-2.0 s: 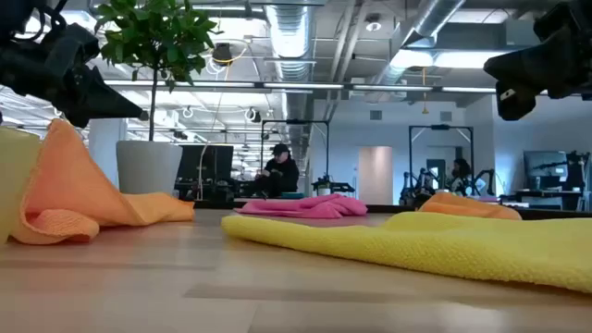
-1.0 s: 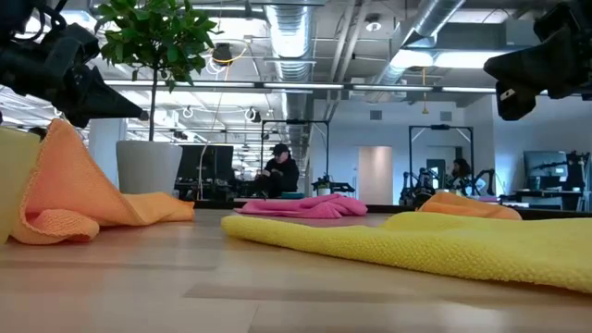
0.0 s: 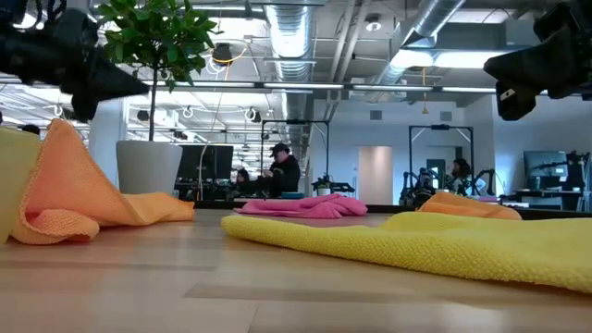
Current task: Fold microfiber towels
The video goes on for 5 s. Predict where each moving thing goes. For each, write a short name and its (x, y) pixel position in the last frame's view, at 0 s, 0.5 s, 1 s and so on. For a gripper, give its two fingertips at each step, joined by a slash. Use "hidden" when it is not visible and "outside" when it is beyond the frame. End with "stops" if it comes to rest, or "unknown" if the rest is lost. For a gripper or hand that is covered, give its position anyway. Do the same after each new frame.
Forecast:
robot's left gripper: (151, 86)/(151, 86) (157, 46)/(157, 45) (192, 48)/(192, 48) (222, 78)/(222, 78) (259, 122)/(260, 121) (248, 155)/(257, 151) (224, 166)/(233, 163) (257, 175)/(266, 172) (262, 196)/(271, 195) (263, 212)/(272, 213) (265, 216)/(274, 217)
robot's right gripper: (492, 60)/(486, 64) (492, 60)/(486, 64) (492, 60)/(486, 64) (486, 55)/(481, 60) (485, 39)/(481, 43) (480, 42)/(477, 46) (476, 46)/(473, 50) stops

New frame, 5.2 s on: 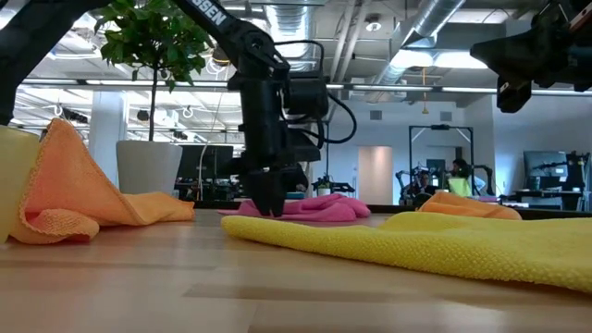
pink microfiber towel: (303, 209) (305, 210) (305, 210) (305, 210) (304, 210) (304, 210) (305, 211) (306, 211) (306, 211) (306, 211) (310, 199)
robot's left gripper: (268, 218)/(278, 218) (269, 187)/(281, 185) (219, 176)/(229, 178) (213, 207)/(224, 208) (213, 216)/(220, 217) (219, 206)/(219, 206) (225, 200)/(225, 200) (230, 199)/(230, 199) (234, 198)/(234, 198) (233, 198)/(233, 198) (232, 171)/(232, 171)
robot's right gripper: (476, 45)/(473, 50) (476, 45)/(473, 50) (476, 45)/(473, 50) (476, 45)/(473, 50) (476, 45)/(473, 50) (474, 76)/(474, 76) (448, 105)/(448, 106) (414, 142)/(410, 146) (390, 205)/(382, 201) (384, 212)/(381, 212) (392, 174)/(392, 174)

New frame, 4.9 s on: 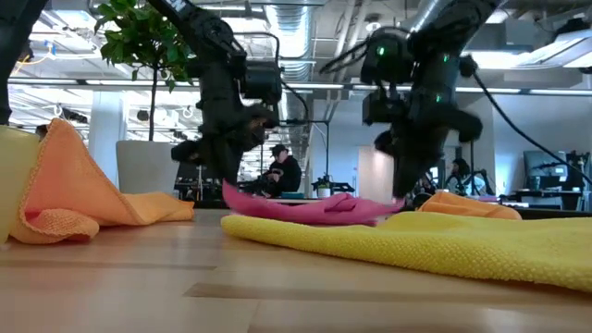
pink microfiber towel: (310, 209) (309, 157) (284, 154) (253, 164) (208, 166) (218, 166) (222, 166) (229, 164) (236, 162) stops
robot's left gripper: (231, 186)/(231, 186) (233, 107)/(233, 107) (229, 80)/(229, 80) (231, 80)/(231, 80) (227, 85)/(227, 85) (231, 83)/(231, 83) (239, 76)/(239, 76) (245, 61)/(245, 61) (248, 55)/(248, 55) (243, 61)/(243, 61) (242, 61)/(242, 61)
robot's right gripper: (397, 193)/(396, 193) (377, 106)/(377, 106) (371, 73)/(371, 73) (377, 77)/(377, 77) (378, 83)/(378, 83) (314, 79)/(314, 80) (247, 83)/(255, 85) (239, 77)/(251, 78) (243, 76)/(255, 77) (242, 70)/(253, 71) (235, 64)/(246, 66)

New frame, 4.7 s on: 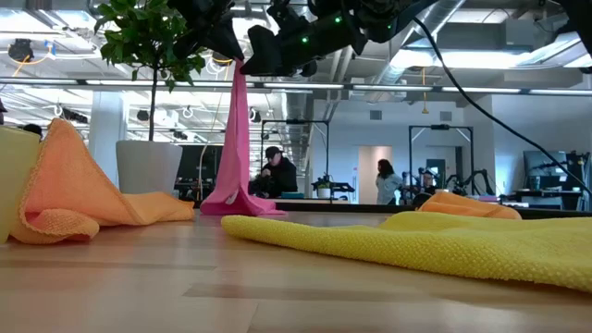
pink microfiber towel: (234, 163) (234, 163) (234, 163) (239, 160) (243, 157) (249, 151) (251, 141) (241, 136) (239, 130) stops
robot's left gripper: (243, 60)/(243, 60) (242, 61)/(242, 61) (243, 60)/(243, 60) (245, 57)/(245, 57) (249, 54)/(249, 54) (252, 48)/(252, 48) (247, 18)/(247, 18) (244, 17)/(244, 17) (244, 17)/(244, 17) (245, 15)/(245, 15) (247, 13)/(247, 13)
robot's right gripper: (239, 69)/(250, 71) (240, 68)/(251, 70) (235, 64)/(246, 67) (238, 73)/(248, 76) (244, 91)/(253, 92) (251, 117)/(260, 117) (261, 133)/(269, 132) (267, 141)/(274, 140) (254, 129)/(260, 132) (248, 124)/(255, 127) (239, 132)/(246, 136)

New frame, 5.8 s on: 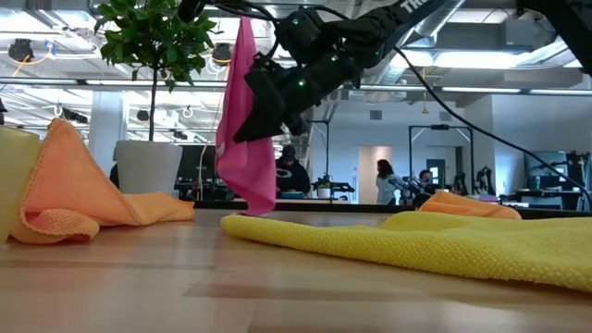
pink microfiber towel: (246, 130) (261, 137) (273, 142) (305, 147) (306, 138) (300, 146) (298, 150) (297, 158) (298, 170) (300, 182) (299, 191)
robot's left gripper: (247, 14)/(247, 14) (232, 30)/(232, 30) (222, 61)/(222, 61) (244, 87)/(244, 87) (244, 75)/(244, 75) (237, 81)/(237, 81) (235, 79)/(235, 79) (221, 100)/(221, 100) (216, 120)/(216, 120) (218, 142)/(218, 142) (215, 174)/(215, 174)
robot's right gripper: (234, 139)/(235, 139) (289, 122)/(289, 122) (341, 93)/(341, 93) (360, 94)/(360, 94) (355, 78)/(355, 78) (360, 96)/(360, 96) (362, 102)/(362, 102) (374, 128)/(374, 128) (379, 145)/(379, 145) (373, 161)/(373, 161) (368, 173)/(368, 173)

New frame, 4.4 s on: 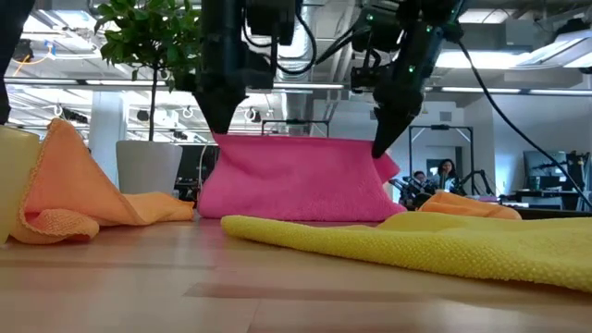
pink microfiber towel: (300, 179) (300, 191) (297, 195) (295, 200) (294, 205) (293, 207) (293, 207) (293, 208) (292, 207) (294, 204) (282, 198)
robot's left gripper: (218, 140)/(218, 140) (215, 170)/(215, 170) (211, 176)/(211, 176) (210, 175)/(212, 175) (210, 172)/(218, 174) (217, 126)/(226, 125) (217, 111)/(226, 109) stops
robot's right gripper: (374, 157)/(374, 157) (367, 166)/(367, 166) (362, 182)/(362, 182) (360, 182)/(361, 180) (357, 166)/(356, 165) (375, 178)/(358, 174) (380, 203)/(364, 193) (380, 211)/(367, 201) (378, 221)/(369, 214) (357, 195)/(355, 194) (304, 160)/(304, 159)

